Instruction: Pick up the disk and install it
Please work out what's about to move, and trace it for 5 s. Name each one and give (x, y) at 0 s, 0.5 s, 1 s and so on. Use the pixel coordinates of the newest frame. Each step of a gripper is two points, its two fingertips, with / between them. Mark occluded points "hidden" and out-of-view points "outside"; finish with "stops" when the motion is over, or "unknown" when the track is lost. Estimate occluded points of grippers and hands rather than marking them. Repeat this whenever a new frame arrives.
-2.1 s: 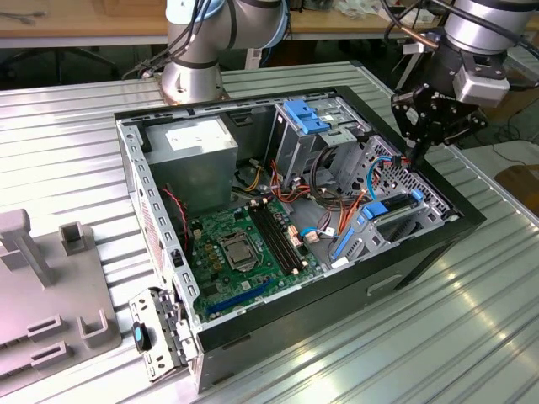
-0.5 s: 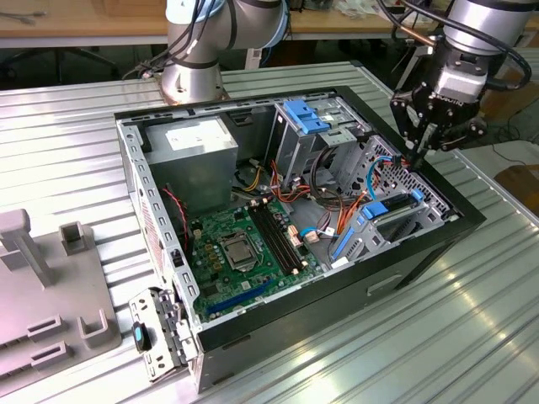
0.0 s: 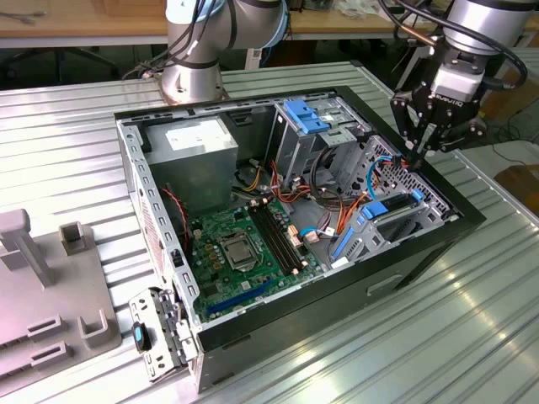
black SATA power connector: (413, 167) (413, 167) (412, 168) (412, 168) (409, 169) (407, 171) (405, 172) (406, 173) (408, 176) (407, 179) (405, 183)
gripper: (415, 160)/(419, 161) (415, 161)/(419, 162) (415, 162)/(419, 164) (414, 163)/(418, 165) (410, 164)/(414, 166) (409, 165)/(413, 167) (408, 167)/(412, 169) (410, 168)/(413, 170) (414, 172)/(418, 174) (410, 174)/(414, 177) (411, 177)/(414, 179)

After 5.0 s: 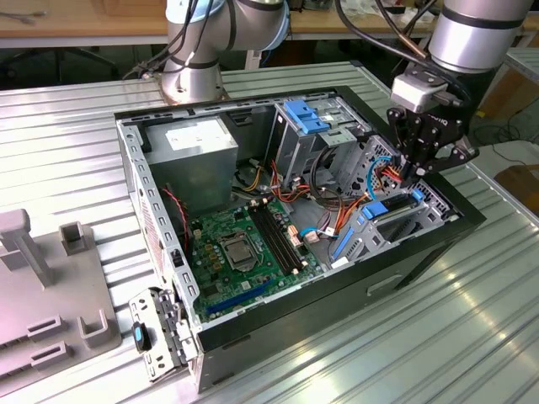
black SATA power connector: (405, 183) (404, 184) (403, 186) (403, 187) (403, 189) (403, 190) stops
gripper: (411, 177)/(414, 179) (410, 179)/(413, 181) (410, 181)/(413, 184) (411, 181)/(414, 184) (410, 182)/(414, 185) (411, 185)/(414, 188) (409, 186)/(413, 188) stops

